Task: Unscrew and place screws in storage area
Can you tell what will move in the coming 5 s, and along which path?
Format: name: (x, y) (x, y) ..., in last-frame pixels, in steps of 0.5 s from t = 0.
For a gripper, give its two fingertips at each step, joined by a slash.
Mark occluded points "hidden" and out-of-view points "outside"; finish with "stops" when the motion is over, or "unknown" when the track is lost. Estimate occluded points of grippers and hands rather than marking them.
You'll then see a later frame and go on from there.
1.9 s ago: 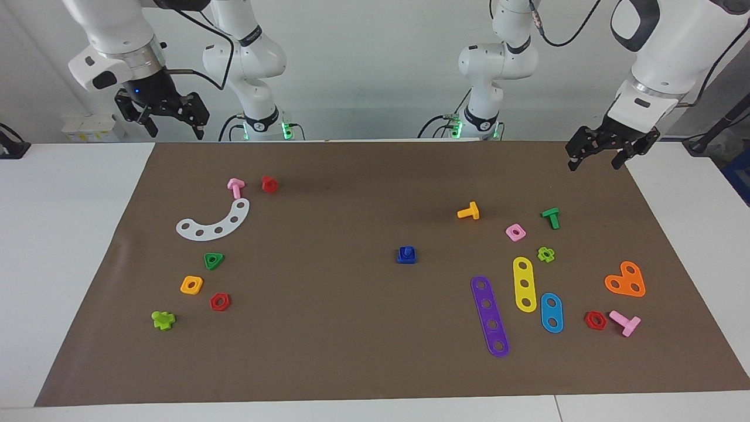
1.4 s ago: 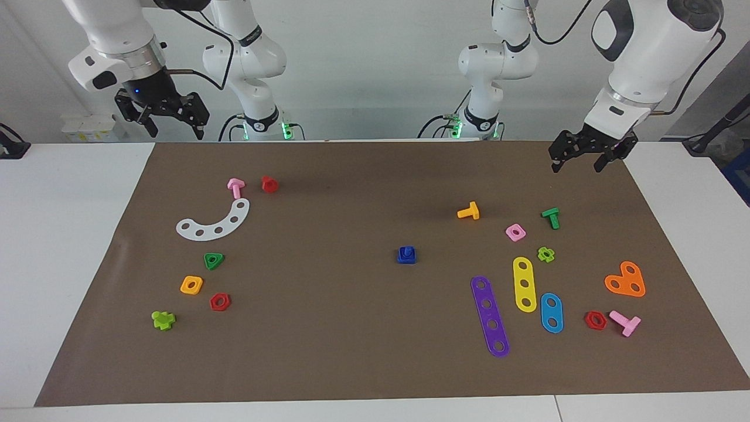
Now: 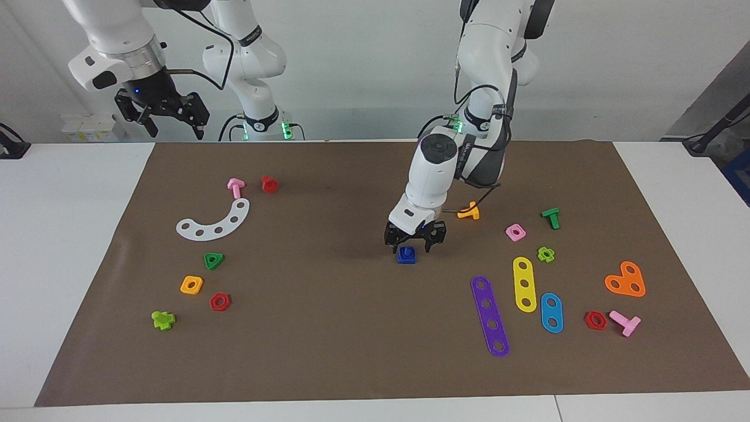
blue square nut: (405, 253) (405, 253) (405, 253) (406, 253) (407, 253) (413, 252) (446, 249) (495, 246) (486, 247) stops
robot's left gripper: (395, 250)/(426, 249) (393, 253)/(420, 253) (396, 254)/(421, 255) (398, 254)/(420, 256) (401, 255)/(416, 257) (398, 252)/(414, 253) (448, 252)/(465, 253) (488, 244)/(503, 245) (479, 241)/(510, 243) (527, 234)/(562, 234) (553, 205)/(592, 203)
robot's right gripper: (156, 134)/(199, 136) (156, 134)/(199, 136) (156, 134)/(199, 136) (156, 134)/(199, 136) (156, 134)/(199, 136) (156, 134)/(199, 136) (156, 134)/(199, 136) (156, 134)/(199, 136) (156, 134)/(199, 136) (165, 141)/(208, 142) (312, 207)/(348, 212)

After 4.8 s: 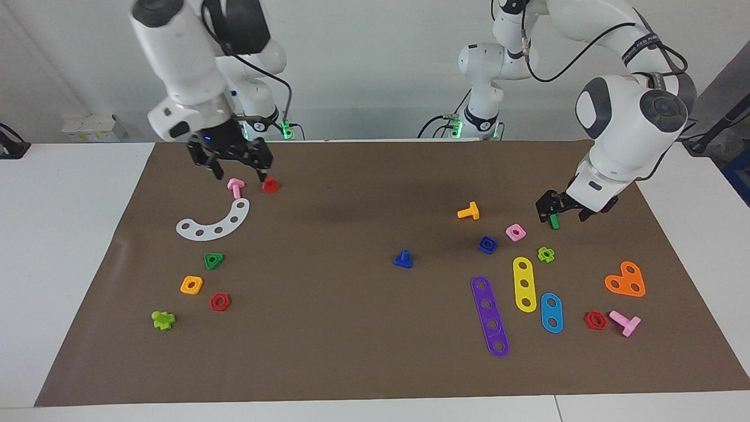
blue triangle-head screw: (403, 259) (403, 259) (403, 259) (403, 259) (403, 259) (405, 259) (342, 263) (258, 262) (236, 258) stops
robot's left gripper: (545, 218)/(582, 217) (564, 188)/(603, 186) (565, 183)/(605, 181) stops
robot's right gripper: (223, 177)/(263, 179) (363, 229)/(398, 233) (384, 252)/(415, 255) (392, 257)/(413, 257) (393, 256)/(413, 255) (403, 257)/(409, 257) (355, 261)/(363, 262) (245, 256)/(252, 257) (229, 253)/(236, 253) (222, 253)/(243, 252) (171, 218)/(209, 219)

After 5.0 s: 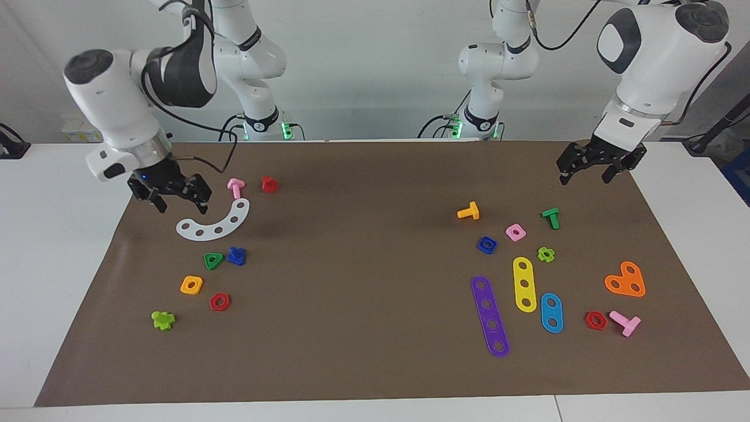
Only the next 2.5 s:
robot's right gripper: (167, 213)/(205, 214) (135, 139)/(175, 144) (142, 140)/(182, 145) (149, 141)/(191, 144) (151, 141)/(193, 145) unknown

